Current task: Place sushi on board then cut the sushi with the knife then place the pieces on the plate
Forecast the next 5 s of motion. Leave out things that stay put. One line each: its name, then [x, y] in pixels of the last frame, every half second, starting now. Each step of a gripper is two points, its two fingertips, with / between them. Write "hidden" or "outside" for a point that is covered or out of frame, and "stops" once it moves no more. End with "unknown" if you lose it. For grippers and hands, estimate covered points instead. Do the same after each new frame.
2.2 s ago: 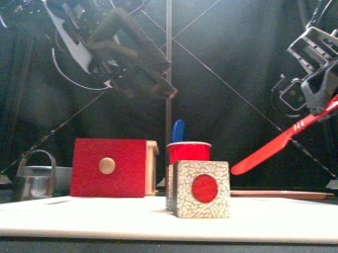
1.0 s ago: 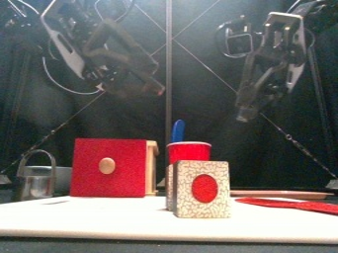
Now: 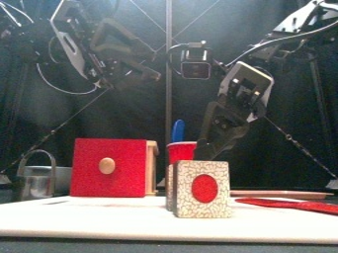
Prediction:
sushi piece with green centre: hidden hidden hidden hidden hidden hidden [241, 164] [240, 179] [233, 186] stops
robot's left gripper: [149, 74]/[140, 50] [146, 79]/[137, 56] [145, 81]/[136, 58] [143, 85]/[135, 63] [141, 88]/[133, 66] [140, 90]/[132, 68] [139, 91]/[132, 69] [138, 93]/[131, 71] [136, 95]/[128, 74] [136, 97]/[129, 75] [136, 100]/[130, 79]
robot's right gripper: [198, 148]/[197, 156] [198, 148]/[198, 157] [199, 148]/[199, 157] [203, 147]/[202, 157] [203, 160]/[202, 167] [203, 156]/[204, 160] [252, 149]/[255, 149] [238, 166]/[248, 168] [232, 177]/[249, 180] [243, 145]/[256, 152] [215, 129]/[210, 140]

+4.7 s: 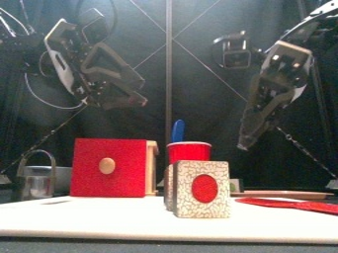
sushi piece with green centre: hidden hidden hidden hidden [192, 176] [205, 176] [226, 177] [247, 177] [251, 180] [252, 183] [252, 185]
robot's left gripper: [136, 97]/[129, 76] [135, 102]/[129, 83] [134, 104]/[129, 85] [134, 105]/[129, 86] [131, 109]/[127, 89] [130, 110]/[126, 91] [130, 110]/[126, 92] [125, 116]/[121, 97] [125, 113]/[121, 94] [124, 113]/[120, 94] [132, 105]/[130, 85]
robot's right gripper: [242, 125]/[243, 138] [201, 136]/[196, 145] [197, 141]/[190, 152] [197, 157]/[191, 165] [202, 156]/[199, 161] [243, 143]/[243, 146] [268, 157]/[274, 156] [252, 166]/[261, 167] [253, 178]/[265, 179] [259, 164]/[273, 166] [251, 126]/[240, 137]

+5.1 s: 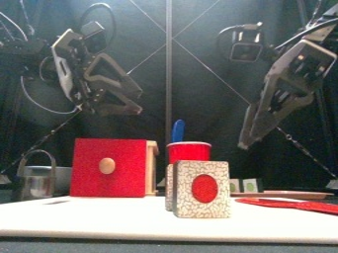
sushi piece with red centre: [189, 187] [189, 187] [189, 187] hidden hidden [245, 174] [282, 167] [271, 177] [275, 186] stops
robot's left gripper: [134, 103]/[132, 82] [134, 103]/[132, 82] [133, 104]/[131, 84] [128, 111]/[127, 91] [125, 116]/[125, 96] [124, 117]/[123, 98] [122, 119]/[122, 100] [122, 119]/[122, 100] [123, 118]/[122, 99] [124, 109]/[123, 89] [130, 103]/[130, 82]
robot's right gripper: [243, 132]/[232, 143] [195, 121]/[186, 139] [199, 132]/[189, 152] [200, 147]/[191, 163] [203, 155]/[198, 163] [253, 149]/[256, 152] [276, 154]/[285, 156] [268, 167]/[280, 170] [265, 170]/[282, 174] [262, 135]/[276, 143] [245, 100]/[237, 126]

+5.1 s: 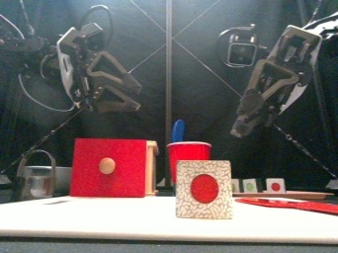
sushi piece with red centre: [204, 189] [204, 189] [203, 189] [210, 180] [257, 157] [280, 149] [282, 159] [295, 176] [299, 182] [299, 186] [299, 186]
robot's left gripper: [131, 102]/[130, 82] [131, 104]/[131, 84] [131, 104]/[131, 84] [131, 104]/[131, 84] [129, 106]/[129, 86] [127, 108]/[126, 89] [127, 108]/[126, 88] [131, 104]/[130, 83] [132, 100]/[131, 78] stops
robot's right gripper: [238, 100]/[228, 127] [216, 104]/[203, 139] [211, 140]/[201, 164] [217, 153]/[212, 164] [258, 133]/[261, 138] [280, 141]/[288, 145] [281, 155]/[291, 158] [293, 168]/[304, 171] [290, 172]/[303, 175] [284, 163]/[300, 167] [267, 106]/[270, 122]

